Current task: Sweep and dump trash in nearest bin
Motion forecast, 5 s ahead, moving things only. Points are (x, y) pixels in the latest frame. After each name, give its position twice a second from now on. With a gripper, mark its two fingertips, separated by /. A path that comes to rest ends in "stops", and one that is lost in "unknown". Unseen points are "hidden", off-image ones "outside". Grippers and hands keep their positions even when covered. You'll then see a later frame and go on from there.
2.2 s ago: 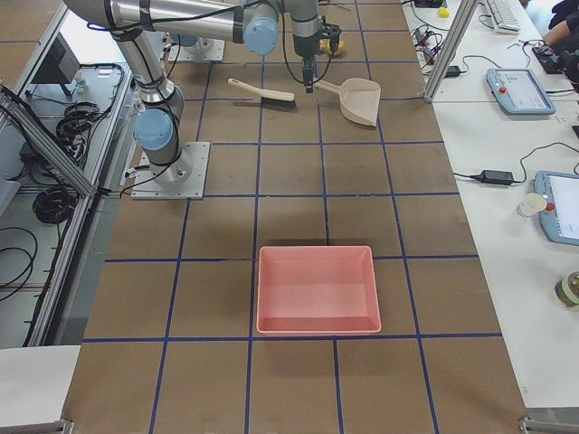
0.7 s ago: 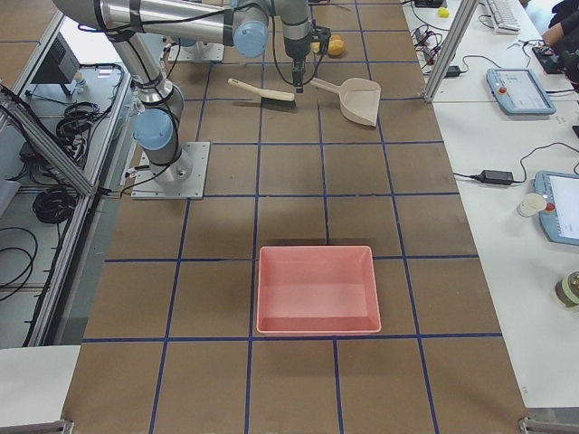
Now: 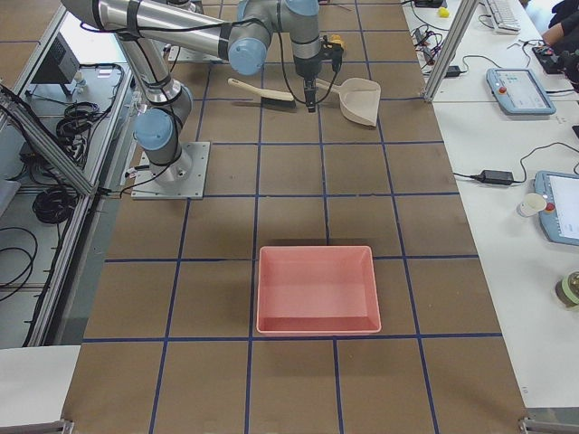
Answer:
beige dustpan: (356, 99) (356, 99) (356, 99) (356, 99) (356, 99) (356, 99) (356, 98) (357, 95) (361, 81) (359, 51) (350, 37)
robot's left gripper: outside (311, 4)/(310, 15) (325, 47)/(322, 58) (325, 69)/(323, 80) (323, 77)/(321, 89) (323, 81)/(320, 93) (322, 83)/(320, 94) (322, 86)/(321, 91) (327, 68)/(326, 72) (325, 33)/(323, 37) (321, 8)/(318, 11)
robot's right gripper: (313, 94)/(313, 114) (313, 96)/(313, 116) (313, 95)/(313, 116) (313, 95)/(313, 115) (313, 95)/(313, 115) (313, 95)/(313, 115) (312, 95)/(313, 116) (312, 95)/(312, 116) (312, 95)/(312, 116) (310, 95)/(310, 115) (303, 86)/(300, 107)

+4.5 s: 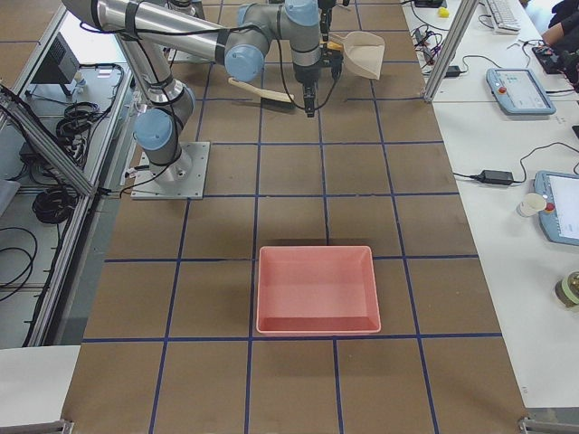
beige dustpan: (359, 52) (351, 38) (342, 24) (334, 13) (328, 11) (324, 13) (321, 17) (321, 20) stops
robot's left gripper: (325, 34)/(323, 37) (321, 8)/(318, 12) outside outside outside outside outside outside stops
robot's right gripper: (310, 95)/(310, 115) (303, 87)/(300, 107) (293, 74)/(287, 92) (279, 75)/(272, 91) (270, 77)/(261, 92) (267, 77)/(256, 90) (268, 78)/(257, 90) (265, 77)/(253, 89) (259, 80)/(248, 91) stops

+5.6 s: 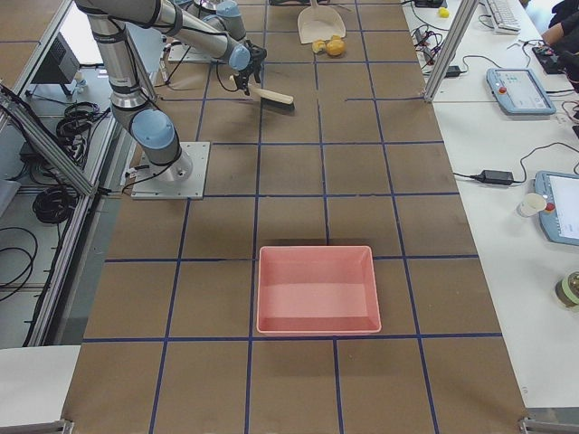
beige hand brush with black bristles: (266, 95) (266, 95) (266, 95) (268, 92) (284, 78) (300, 65) (312, 57) (322, 50) (322, 45) (322, 40) (321, 35)
round orange food item: (336, 48) (336, 48) (336, 48) (336, 48) (336, 48) (336, 48) (335, 47) (335, 46) (332, 41) (329, 36) (326, 30)
pale bread piece: (337, 40) (337, 40) (337, 40) (337, 40) (337, 40) (337, 40) (337, 40) (337, 40) (337, 36) (337, 32) (337, 27)
robot's right gripper: (258, 84)/(248, 95) (255, 84)/(246, 95) (253, 86)/(247, 93) (253, 85)/(250, 89) (265, 70)/(263, 74) (281, 63)/(280, 66) (300, 50)/(300, 54) (306, 50)/(307, 53) (314, 47)/(315, 50) (314, 43)/(315, 47) (306, 35)/(307, 39)

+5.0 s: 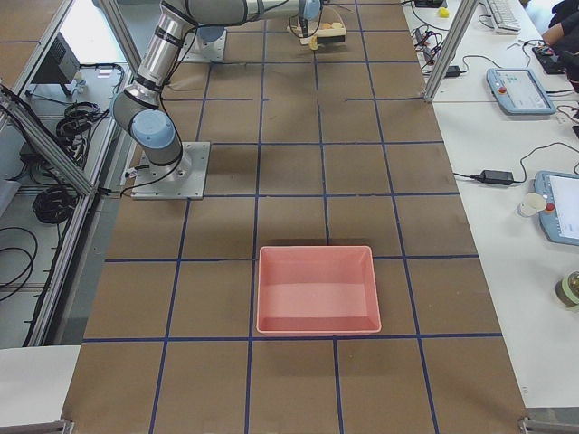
beige hand brush with black bristles: (321, 34) (322, 35) (324, 36) (322, 39) (310, 44) (303, 37) (296, 28) (291, 22) (293, 25) (295, 27) (301, 34)
yellow sponge piece: (313, 42) (312, 42) (311, 42) (311, 41) (312, 39) (311, 36) (309, 33) (308, 31) hidden hidden hidden
robot's right gripper: (306, 34)/(306, 38) (299, 23)/(298, 27) (302, 21)/(302, 25) (306, 41)/(307, 44) (295, 45)/(296, 48) (282, 34)/(283, 37) (275, 23)/(274, 27) (274, 15)/(274, 20) (275, 17)/(275, 21) (278, 22)/(278, 26) (283, 29)/(283, 32)

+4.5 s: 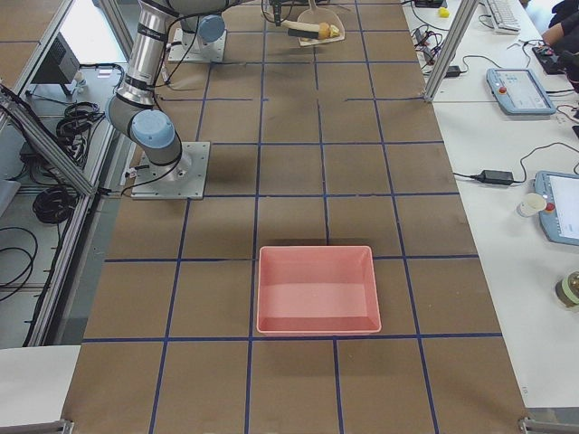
beige hand brush with black bristles: (295, 27) (301, 34) (299, 44) (296, 55) (291, 64) (282, 71) (273, 78) (268, 83) (267, 85) (268, 87) (270, 89)
beige dustpan: (321, 24) (322, 25) (326, 17) (331, 8) (334, 3) hidden hidden hidden hidden hidden hidden
round orange food item: (323, 31) (325, 32) (329, 22) (334, 11) (337, 5) hidden hidden hidden hidden hidden hidden
pale bread piece: (333, 31) (335, 32) (340, 21) (346, 9) (348, 3) hidden hidden hidden hidden hidden hidden
robot's left gripper: (311, 3)/(305, 4) (311, 6)/(306, 6) (311, 9)/(306, 9) (314, 5)/(308, 5) outside outside outside outside outside stops
robot's right gripper: (278, 22)/(278, 26) (283, 29)/(283, 32) (286, 41)/(286, 44) (282, 50)/(282, 53) (273, 59)/(272, 62) (259, 66)/(258, 69) (253, 72)/(252, 76) (249, 78)/(249, 82) (248, 81)/(248, 85) (247, 84)/(248, 88) (250, 86)/(250, 90)

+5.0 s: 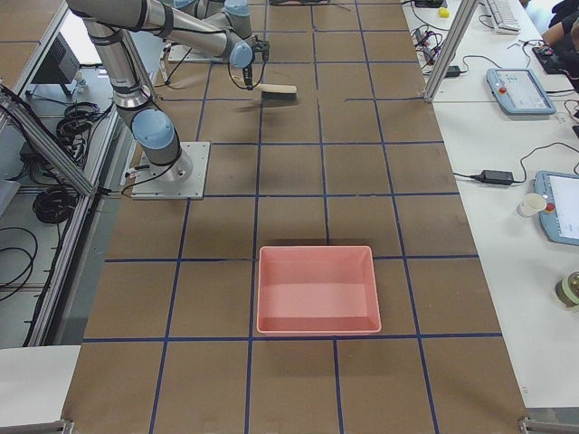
beige dustpan: hidden hidden hidden hidden hidden hidden hidden (341, 0) (347, 10) (355, 26) (364, 41)
robot's left gripper: outside outside outside outside outside outside outside outside outside (327, 3)/(324, 6) (331, 26)/(328, 30)
robot's right gripper: (250, 86)/(250, 90) (250, 86)/(250, 90) (250, 85)/(249, 91) (250, 84)/(250, 92) (261, 79)/(261, 89) (277, 70)/(278, 82) (293, 69)/(295, 82) (305, 70)/(306, 83) (313, 73)/(315, 87) stops

